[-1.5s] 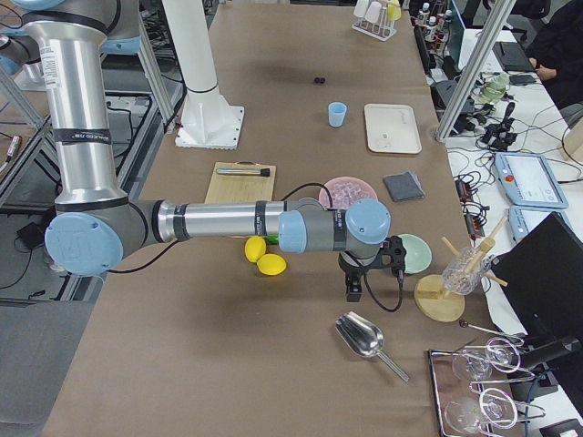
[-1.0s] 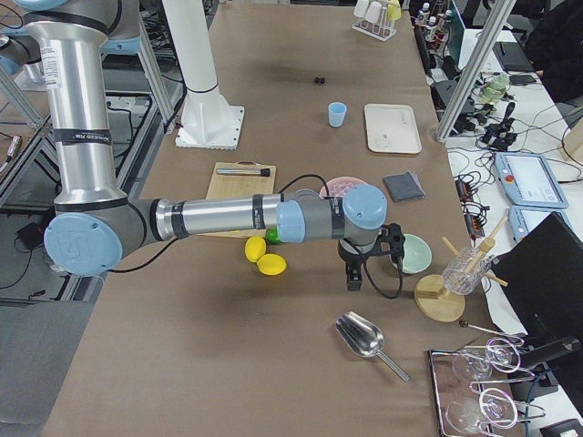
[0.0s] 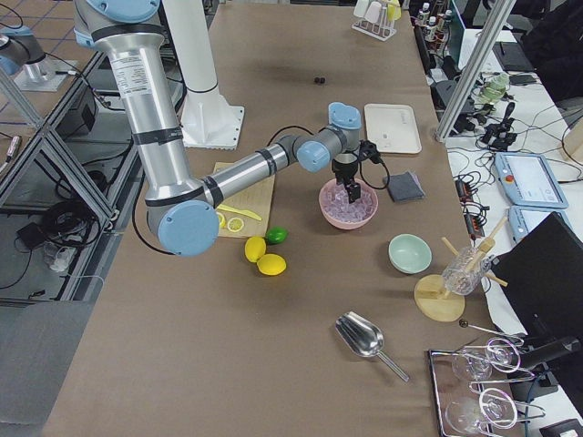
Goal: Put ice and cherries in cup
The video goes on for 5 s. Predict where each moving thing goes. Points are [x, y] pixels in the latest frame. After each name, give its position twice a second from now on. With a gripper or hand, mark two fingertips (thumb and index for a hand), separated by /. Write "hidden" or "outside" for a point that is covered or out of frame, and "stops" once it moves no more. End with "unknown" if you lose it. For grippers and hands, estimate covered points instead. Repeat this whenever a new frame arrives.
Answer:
clear ice cube: [340, 196] [340, 196] [340, 196] [341, 191] [346, 171] [351, 152] [344, 133] [334, 114] hidden hidden hidden
robot's right gripper: [340, 185]/[351, 202] [339, 188]/[351, 203] [338, 193]/[348, 204] [337, 193]/[346, 202] [346, 188]/[350, 192] [355, 148]/[357, 152] [343, 111]/[344, 114] [334, 104]/[335, 108] [339, 103]/[340, 110] [346, 123]/[352, 139] [345, 174]/[357, 190]

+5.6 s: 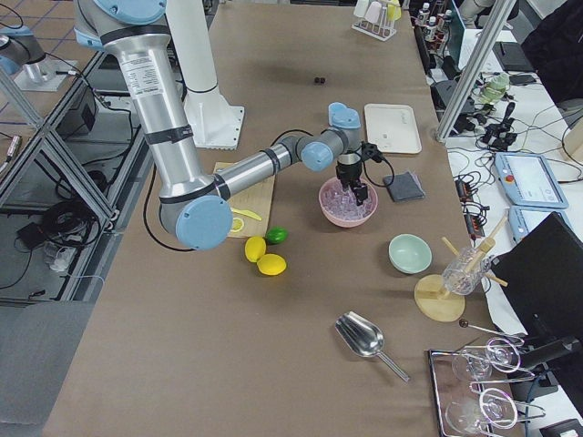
clear ice cube: [349, 202] [349, 202] [349, 202] [349, 182] [345, 145] [338, 108] hidden hidden hidden hidden hidden
robot's left gripper: outside outside outside outside outside outside outside outside outside/[334, 1] [330, 39]/[330, 45] [326, 59]/[325, 66]
robot's right gripper: [346, 192]/[359, 205] [344, 199]/[356, 212] [345, 204]/[353, 213] [350, 181]/[357, 190] [341, 136]/[346, 144] [337, 100]/[339, 107] [338, 99]/[340, 106] [335, 101]/[339, 115] [333, 127]/[339, 144] [344, 187]/[354, 209] [350, 265]/[362, 295]

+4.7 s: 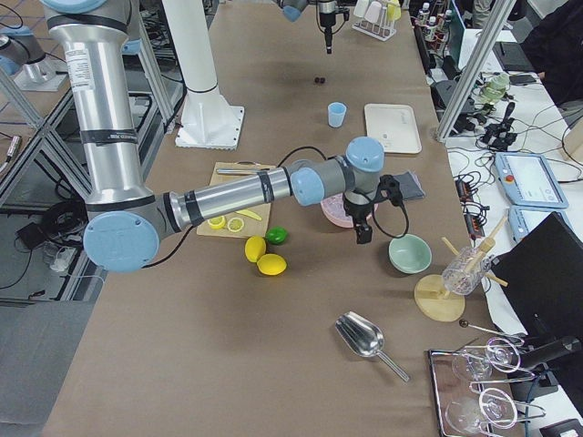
pair of dark cherries: [320, 80] [320, 80] [320, 80] [320, 80] [321, 79] [331, 74] [335, 77] [334, 88] [335, 98] [337, 109] hidden
hand on the left: outside outside outside outside outside [550, 25]/[553, 31] outside outside outside [532, 31]/[537, 26] [530, 34]/[535, 30]
hand on the right: [543, 73]/[537, 75] [543, 72]/[537, 74] [543, 72]/[537, 74] [543, 71]/[537, 73] [544, 65]/[537, 67] [554, 38]/[548, 42] outside outside outside [545, 30]/[537, 26] [547, 31]/[539, 30]
robot's left gripper: [328, 48]/[328, 55] [324, 63]/[323, 70] [321, 71]/[319, 79] [320, 78]/[319, 85] [320, 81]/[319, 85] [331, 75]/[331, 77] [342, 75]/[343, 77] [336, 91]/[337, 93] [337, 98]/[338, 100] [335, 97]/[338, 103] [329, 63]/[334, 71]
robot's right gripper: [349, 215]/[360, 240] [343, 283]/[355, 316] [328, 301]/[338, 335] [329, 301]/[339, 336] [331, 301]/[340, 336] [329, 301]/[338, 335] [327, 301]/[336, 336] [336, 299]/[342, 334] [337, 299]/[342, 334] [339, 298]/[345, 333] [335, 300]/[340, 335]

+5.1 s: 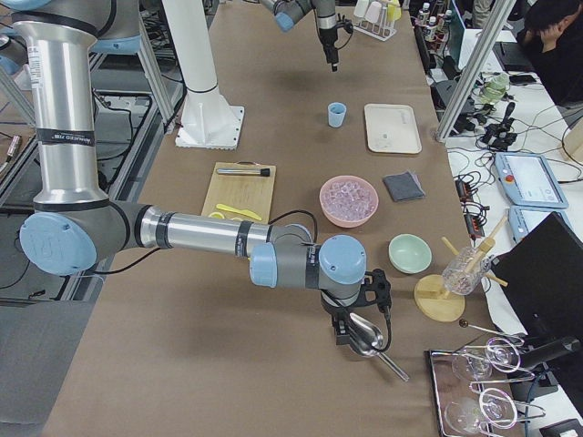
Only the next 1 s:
hand on the right: [547, 31]/[539, 30] [540, 31]/[533, 29] [533, 30]/[527, 27]
robot's left gripper: [330, 55]/[335, 63] [343, 4]/[344, 10] outside

